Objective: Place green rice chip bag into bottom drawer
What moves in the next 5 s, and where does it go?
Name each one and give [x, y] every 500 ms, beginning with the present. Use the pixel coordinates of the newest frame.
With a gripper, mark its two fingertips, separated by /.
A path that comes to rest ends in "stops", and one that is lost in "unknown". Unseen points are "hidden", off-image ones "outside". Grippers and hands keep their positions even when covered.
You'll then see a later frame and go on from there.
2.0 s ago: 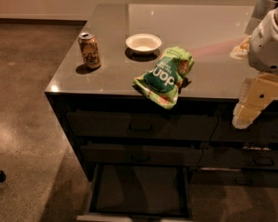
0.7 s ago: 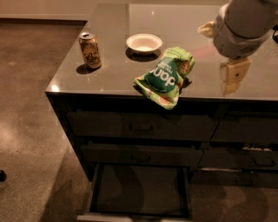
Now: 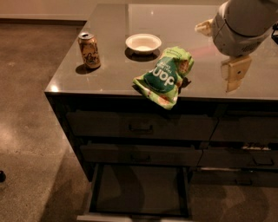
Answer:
green rice chip bag: [165, 77] [165, 77] [165, 77] [166, 77] [166, 77] [169, 77] [178, 74] [214, 65] [240, 71] [239, 76] [238, 82]
robot gripper: [196, 29]/[228, 91] [173, 41]/[213, 89] [149, 54]/[198, 88] [153, 63]/[191, 88] [157, 71]/[184, 88] [162, 76]/[181, 88] [172, 73]/[189, 86] [209, 61]/[222, 79] [234, 71]/[242, 88] [231, 76]/[237, 94] [228, 82]/[232, 100]

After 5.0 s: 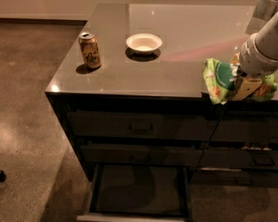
green rice chip bag: [238, 82] [241, 120] [243, 159] [237, 160] [218, 171] [203, 180] [201, 181] [195, 178] [184, 173] [180, 181] [175, 183]
robot gripper: [228, 82]/[232, 100] [232, 121]/[236, 139] [236, 160]/[240, 178] [229, 162]/[233, 179] [212, 174]/[215, 189] [200, 185]/[203, 199] [199, 186]/[202, 200] [191, 183]/[194, 196] [178, 178]/[178, 189] [175, 184]/[176, 195] [171, 185]/[171, 196]

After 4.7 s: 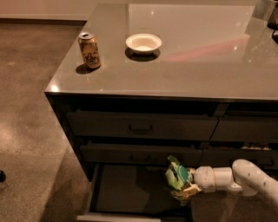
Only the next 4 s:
green rice chip bag: [180, 181] [172, 184] [166, 188] [162, 189] [161, 187] [159, 186] [157, 184] [150, 182] [136, 175]
robot gripper: [175, 184]/[176, 195] [168, 186]/[169, 196] [163, 190]/[163, 199] [160, 193]/[160, 202] [159, 193]/[160, 203] [159, 189]/[160, 200] [159, 186]/[160, 197] [156, 181]/[156, 200] [154, 169]/[154, 207]

